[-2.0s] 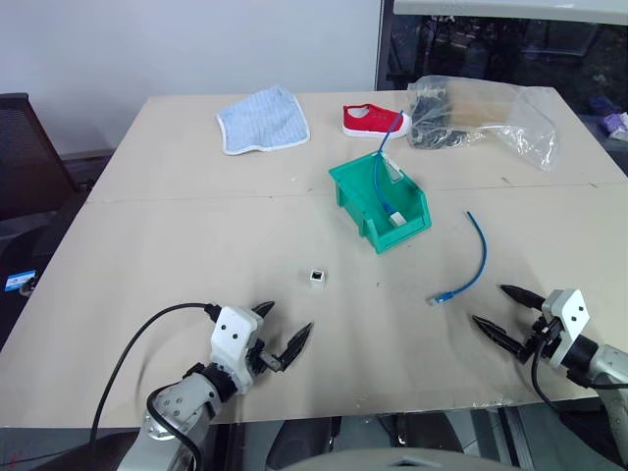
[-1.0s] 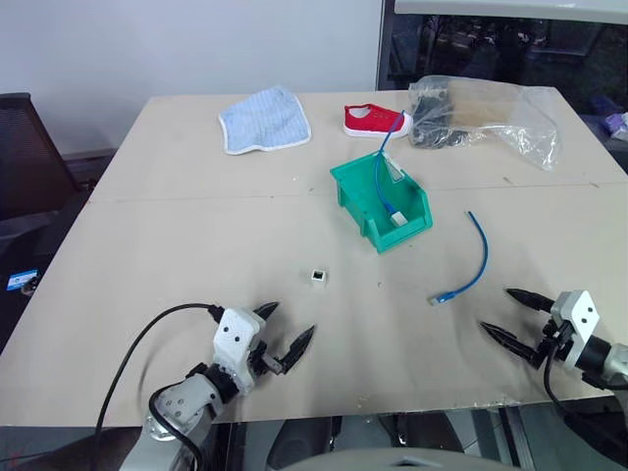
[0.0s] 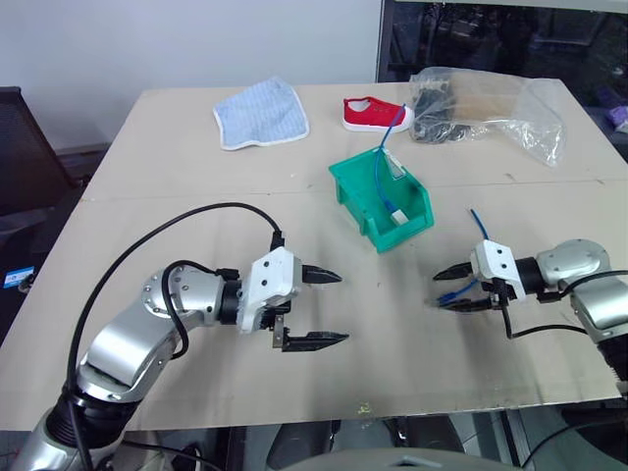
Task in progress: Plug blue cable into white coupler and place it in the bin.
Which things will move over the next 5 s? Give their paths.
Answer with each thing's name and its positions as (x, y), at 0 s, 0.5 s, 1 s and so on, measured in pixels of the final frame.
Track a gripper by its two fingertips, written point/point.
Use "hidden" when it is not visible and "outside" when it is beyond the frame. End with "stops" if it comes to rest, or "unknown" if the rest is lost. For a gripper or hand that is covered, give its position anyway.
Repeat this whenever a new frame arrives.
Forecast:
blue network cable: (476, 269) (476, 269) (481, 274) (460, 273) (454, 273) (454, 273) (456, 273) (456, 273) (456, 273) (483, 243) (491, 237)
left gripper: (342, 280)/(349, 336) (342, 276)/(351, 332) (341, 279)/(350, 335) (329, 280)/(340, 331) (333, 259)/(342, 305) (378, 253)/(382, 297) (395, 266)/(399, 308) (403, 273)/(406, 301) (406, 283)/(408, 288) (440, 256)/(443, 261) (442, 251)/(445, 259)
right gripper: (433, 279)/(439, 306) (433, 285)/(439, 313) (434, 293)/(438, 304) (405, 285)/(409, 293) (397, 262)/(394, 297) (451, 269)/(433, 309) (481, 291)/(455, 326) (482, 288)/(456, 327) (477, 290)/(455, 330) (452, 268)/(439, 287) (446, 241)/(443, 246)

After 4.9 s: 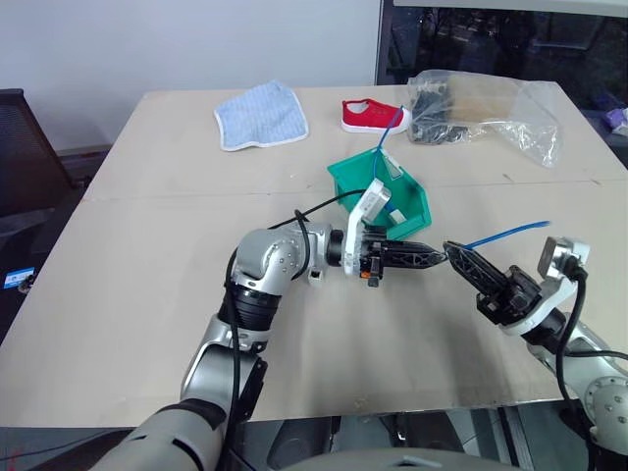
blue network cable: (491, 238) (493, 233) (506, 223) (505, 226) (504, 229) (503, 230) (461, 214) (440, 214) (435, 220) (432, 222) (418, 225)
white coupler: (316, 278) (314, 278) hidden hidden (318, 276) (321, 273) (371, 277) (388, 280) (391, 282) (390, 283) (386, 286)
left gripper: (444, 255)/(446, 258) (432, 237)/(441, 263) (308, 218)/(344, 242) (309, 240)/(347, 262) (310, 262)/(349, 281) (320, 265)/(339, 271) (378, 273)/(386, 285) (396, 278)/(403, 293) (399, 283)/(405, 297) (399, 284)/(404, 297) (394, 286)/(400, 299)
right gripper: (446, 241)/(444, 246) (443, 239)/(440, 244) (448, 235)/(446, 241) (448, 241)/(445, 247) (448, 246)/(445, 252) (448, 246)/(444, 252) (407, 250)/(404, 258) (392, 259)/(390, 268) (390, 265)/(389, 275) (390, 269)/(389, 279) (384, 273)/(385, 283)

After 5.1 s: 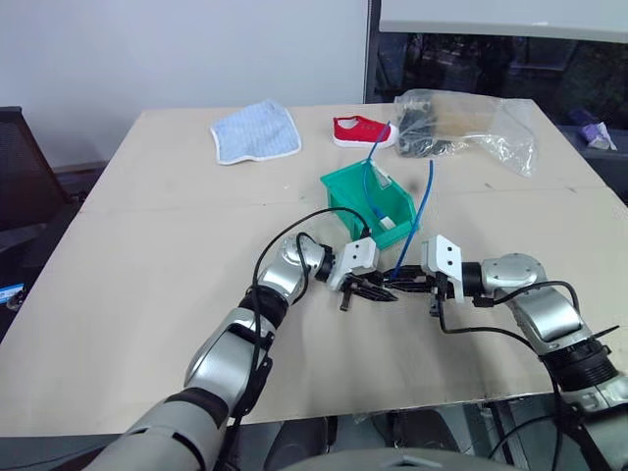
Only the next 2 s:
blue network cable: (415, 226) (425, 212) (434, 142) (374, 157) (364, 168)
white coupler: (386, 287) (388, 273) (394, 212) (364, 216) (358, 213)
left gripper: (392, 287)/(398, 299) (380, 268)/(386, 298) (344, 217)/(365, 252) (325, 205)/(351, 234) (309, 223)/(337, 247)
right gripper: (383, 274)/(384, 284) (388, 253)/(386, 261) (395, 185)/(394, 193) (387, 133)/(369, 157) (447, 137)/(417, 163)

